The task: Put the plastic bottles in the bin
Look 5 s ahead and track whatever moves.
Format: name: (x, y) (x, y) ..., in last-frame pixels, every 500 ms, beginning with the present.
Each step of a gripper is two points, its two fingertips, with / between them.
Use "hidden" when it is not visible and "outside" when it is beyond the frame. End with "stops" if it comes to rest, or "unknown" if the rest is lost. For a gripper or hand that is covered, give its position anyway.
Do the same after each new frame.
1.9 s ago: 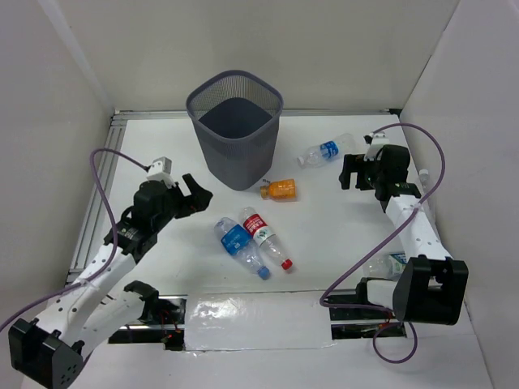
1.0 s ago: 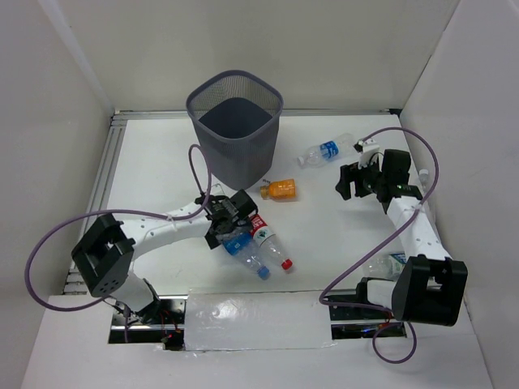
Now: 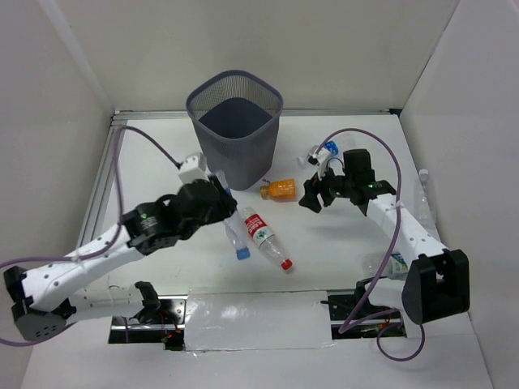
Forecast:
blue-capped bottle with blue label: (230, 215) (227, 118) (249, 128) (242, 143) (239, 146) stops
red-capped bottle with red label: (265, 238) (265, 238) (265, 238) (268, 227) (277, 164) (252, 58) (248, 97) hidden hidden hidden hidden
small orange bottle: (279, 190) (279, 190) (279, 190) (279, 190) (279, 190) (279, 190) (279, 190) hidden (282, 189) (299, 186) (268, 85)
robot's left gripper: (226, 203)/(236, 200) (209, 66)/(218, 60) (202, 79)/(231, 70) (204, 171)/(231, 175) (204, 201)/(223, 206) (229, 207)/(250, 220) (263, 195)/(279, 216) (279, 179)/(290, 201) (277, 178)/(285, 195) (291, 187)/(298, 205) (260, 77)/(281, 92)
robot's right gripper: (298, 203)/(309, 189) (279, 220)/(288, 202) (261, 237)/(275, 219) (261, 240)/(266, 233) (276, 178)/(283, 164) (238, 54)/(248, 42) (260, 76)/(278, 62) (347, 150)/(367, 138) (343, 175)/(359, 160) (353, 175)/(361, 167) (359, 186)/(372, 176)

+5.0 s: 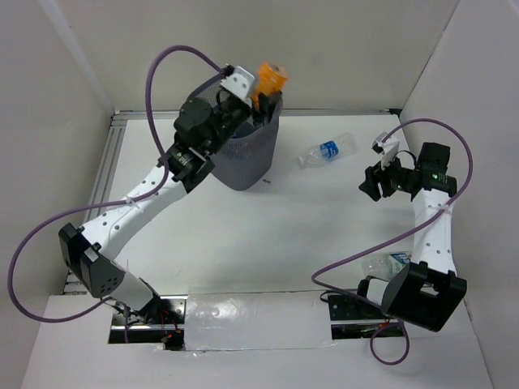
small orange bottle: (268, 85) (236, 131) (230, 134) (228, 132) stops
clear bottle with green and white label: (395, 264) (395, 264) (395, 264) (395, 264) (395, 264) hidden (354, 145) (268, 71) (241, 111) (235, 123) (234, 123)
robot's left gripper: (259, 77)/(281, 92) (216, 96)/(244, 102) (278, 147)/(301, 169) (287, 183)/(306, 205) (279, 196)/(298, 216) (275, 199)/(295, 219) (261, 210)/(281, 228) (258, 225)/(278, 243) (270, 207)/(290, 225) (291, 184)/(309, 203) (290, 190)/(307, 209)
robot's right gripper: (359, 187)/(372, 175) (365, 216)/(374, 189) (382, 242)/(381, 215) (388, 266)/(384, 239) (390, 277)/(384, 251) (381, 270)/(377, 252) (345, 161)/(352, 141) (246, 82)/(255, 58) (254, 73)/(272, 55) (377, 90)/(396, 90) (395, 182)/(421, 182)

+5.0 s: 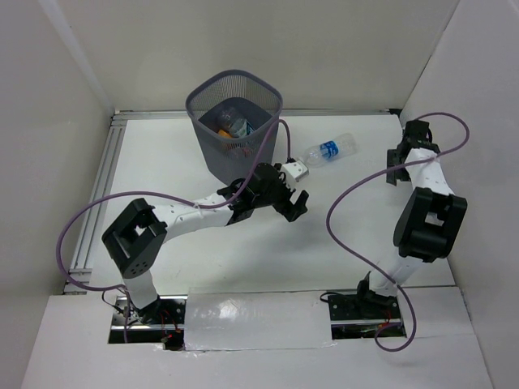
robot's left gripper: (290, 190)/(307, 210) (290, 193)/(306, 212) (288, 199)/(304, 218) (286, 200)/(302, 219) (286, 200)/(302, 219) (287, 203)/(303, 222) (286, 205)/(301, 224) stops
robot's right gripper: (397, 184)/(423, 184) (416, 196)/(444, 199) (416, 196)/(444, 198) (421, 197)/(447, 201) (419, 206)/(445, 211) (416, 216)/(440, 223) (425, 179)/(451, 183) (425, 174)/(453, 175) (415, 183)/(441, 183) (418, 191)/(446, 191) (421, 190)/(447, 187)

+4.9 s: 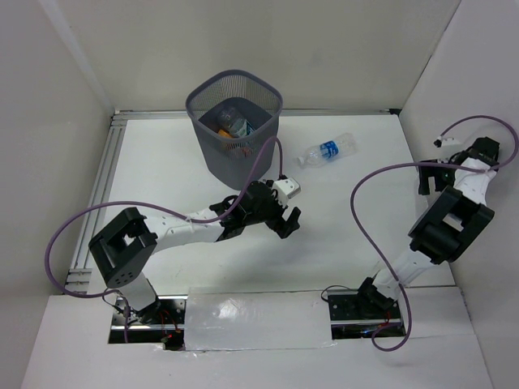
clear unlabelled bottle: (423, 199) (423, 199) (423, 199) (419, 199) (403, 126) (298, 53) (251, 94) (239, 126) (221, 130) stops
robot's left gripper: (283, 206)/(299, 226) (285, 207)/(302, 226) (285, 208)/(302, 228) (285, 209)/(301, 228) (286, 207)/(303, 227) (271, 216)/(288, 237) (258, 220)/(277, 240) (251, 219)/(271, 239) (244, 222)/(265, 241) (232, 227)/(254, 243) (218, 223)/(243, 234)
robot's right gripper: (420, 192)/(446, 189) (417, 191)/(441, 185) (411, 206)/(433, 199) (409, 217)/(422, 210) (408, 147)/(418, 132) (290, 81)/(302, 63) (233, 112)/(246, 89) (299, 92)/(316, 66) (334, 151)/(332, 125) (326, 168)/(319, 146) (322, 161)/(320, 151)

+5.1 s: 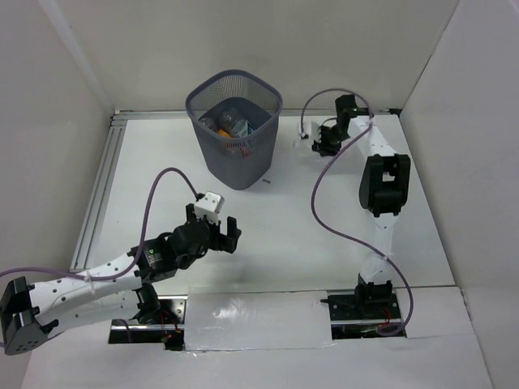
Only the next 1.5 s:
white-capped bottle with blue label: (322, 146) (338, 61) (241, 88) (232, 126)
robot's left gripper: (214, 221)/(240, 230) (214, 215)/(241, 223) (208, 211)/(234, 219) (217, 213)/(242, 223)
robot's right gripper: (322, 155)/(322, 144) (324, 47)/(337, 34) (226, 93)/(235, 74) (299, 64)/(325, 55)

